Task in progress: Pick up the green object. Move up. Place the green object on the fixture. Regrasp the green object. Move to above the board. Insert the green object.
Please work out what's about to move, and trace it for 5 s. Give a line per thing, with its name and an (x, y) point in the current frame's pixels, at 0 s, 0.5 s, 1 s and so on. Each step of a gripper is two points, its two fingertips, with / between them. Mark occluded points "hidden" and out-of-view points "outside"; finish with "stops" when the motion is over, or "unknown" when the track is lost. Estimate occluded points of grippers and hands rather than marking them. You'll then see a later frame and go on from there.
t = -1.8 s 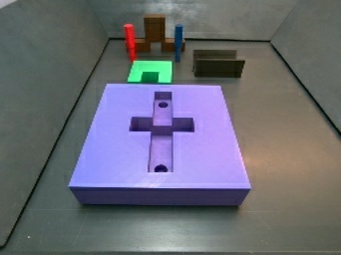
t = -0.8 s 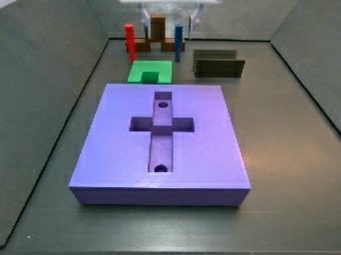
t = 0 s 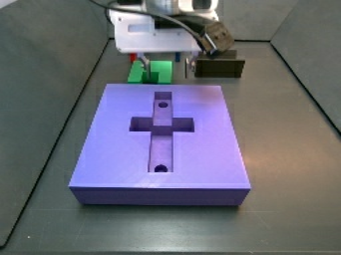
green U-shaped block: (151, 75) (156, 75) (155, 75) (155, 74) (155, 66) (155, 58) (165, 53) (185, 43) (203, 32) (218, 24) (226, 27)
gripper: (185, 76)/(150, 77) (181, 88)/(160, 88) (178, 87)/(163, 88) (177, 89)/(162, 89) (178, 86)/(163, 86) (179, 67)/(163, 68) (189, 63)/(172, 64) (213, 46)/(194, 47) (237, 23)/(216, 23) (252, 19)/(232, 20) (257, 24)/(238, 26)

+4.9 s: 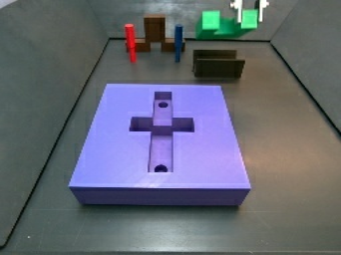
green U-shaped block: (226, 26) (226, 35) (226, 45) (225, 53) (222, 55) stops
gripper: (258, 21)/(238, 22) (255, 33)/(238, 34) (257, 42)/(240, 43) (253, 46)/(237, 47) (256, 49)/(226, 51) (263, 45)/(227, 46) (268, 35)/(231, 34) (268, 31)/(232, 30) (266, 30)/(230, 30) (262, 34)/(226, 36) (259, 39)/(223, 41)

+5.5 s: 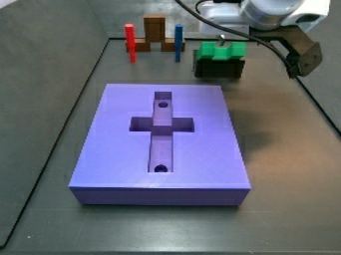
green U-shaped block: (220, 56) (220, 56) (220, 56) (220, 56) (221, 55) (224, 53) (228, 42) (233, 25) (238, 12) hidden hidden
gripper: (258, 42)/(222, 42) (260, 45)/(225, 46) (257, 53)/(223, 53) (254, 51)/(221, 51) (247, 53)/(226, 52) (248, 51)/(233, 51) (248, 51)/(233, 50) (252, 49)/(236, 48) outside outside outside

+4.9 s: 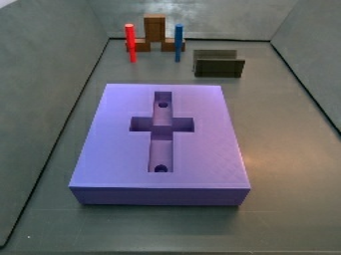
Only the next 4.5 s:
green U-shaped block: hidden hidden hidden (153, 34) (164, 65) (165, 99) (162, 98) (159, 101) (158, 104) (157, 106)
gripper: outside outside outside (195, 2)/(162, 3) (209, 53)/(180, 55) (202, 83)/(175, 86) (199, 84)/(173, 86) (195, 89)/(169, 91) (195, 88)/(169, 91) (192, 94)/(167, 96)

